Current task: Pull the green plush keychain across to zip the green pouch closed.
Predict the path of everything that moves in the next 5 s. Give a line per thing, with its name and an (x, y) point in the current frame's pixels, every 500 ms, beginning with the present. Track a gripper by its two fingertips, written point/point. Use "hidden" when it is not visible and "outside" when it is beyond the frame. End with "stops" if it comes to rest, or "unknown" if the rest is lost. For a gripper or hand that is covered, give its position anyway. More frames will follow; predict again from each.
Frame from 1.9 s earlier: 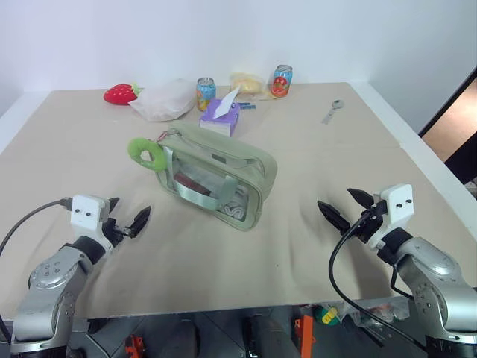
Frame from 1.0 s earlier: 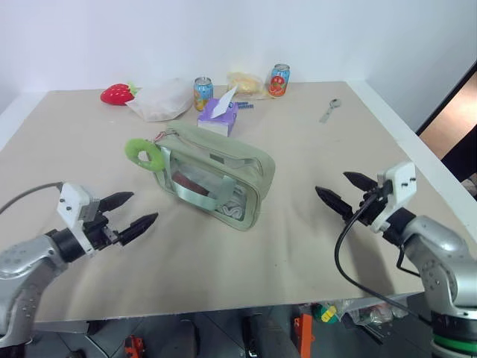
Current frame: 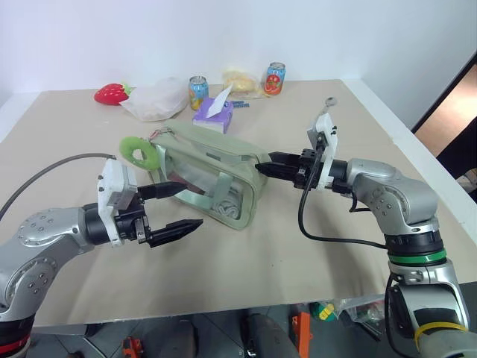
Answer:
green pouch: (210, 174) (221, 168) (232, 162) (236, 160) (236, 161) (234, 166) (231, 177) (229, 180) stops
green plush ring keychain: (140, 154) (154, 150) (168, 146) (173, 145) (173, 146) (170, 155) (166, 177) (164, 185) (161, 188) (162, 178) (164, 162)
left gripper: (187, 186)/(203, 221) (191, 186)/(208, 221) (196, 187)/(212, 222) (201, 185)/(215, 220) (207, 179)/(217, 217) (208, 176)/(217, 214) (205, 177)/(216, 213) (195, 174)/(211, 210) (139, 167)/(164, 191) (139, 160)/(158, 175) (157, 152)/(164, 158)
right gripper: (265, 154)/(255, 166) (277, 141)/(267, 155) (289, 128)/(280, 144) (299, 130)/(284, 151) (292, 147)/(275, 164) (283, 160)/(272, 170) (284, 166)/(279, 173) stops

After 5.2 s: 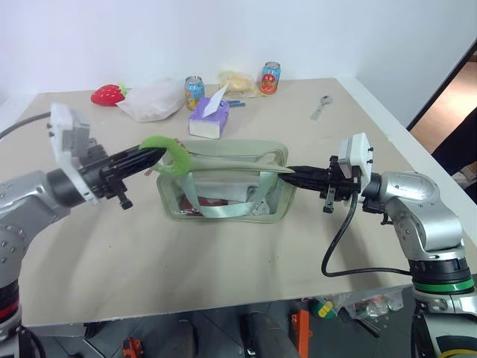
green plush ring keychain: (165, 155) (203, 158) (205, 160) (202, 161) (201, 159) (204, 158) (206, 156) (203, 152) (200, 148) (215, 135) (239, 118)
left gripper: (164, 148)/(166, 151) (201, 147)/(205, 153) (186, 131)/(203, 154) (143, 157)/(166, 176) (161, 170)/(174, 180) (171, 171)/(175, 174) (174, 170)/(177, 172) (174, 170)/(177, 172) (174, 170)/(177, 172) (174, 166)/(177, 168) (174, 159)/(177, 162)
right gripper: (282, 168)/(278, 175) (281, 168)/(277, 175) (280, 168)/(277, 175) (278, 167)/(275, 173) (277, 164)/(273, 174) (271, 154)/(263, 180) (229, 133)/(218, 181) (225, 137)/(218, 169) (221, 142)/(219, 157) (236, 131)/(235, 141) (261, 113)/(258, 122)

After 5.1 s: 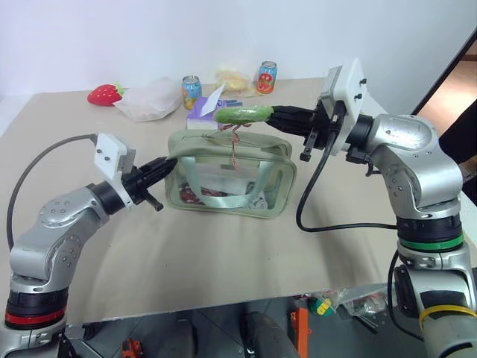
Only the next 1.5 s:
green pouch: (230, 173) (221, 164) stops
green plush ring keychain: (244, 115) (301, 124) (299, 167) (294, 161)
right gripper: (266, 109)/(263, 119) (319, 125)/(316, 133) (310, 176)/(307, 179) (309, 163)/(298, 168)

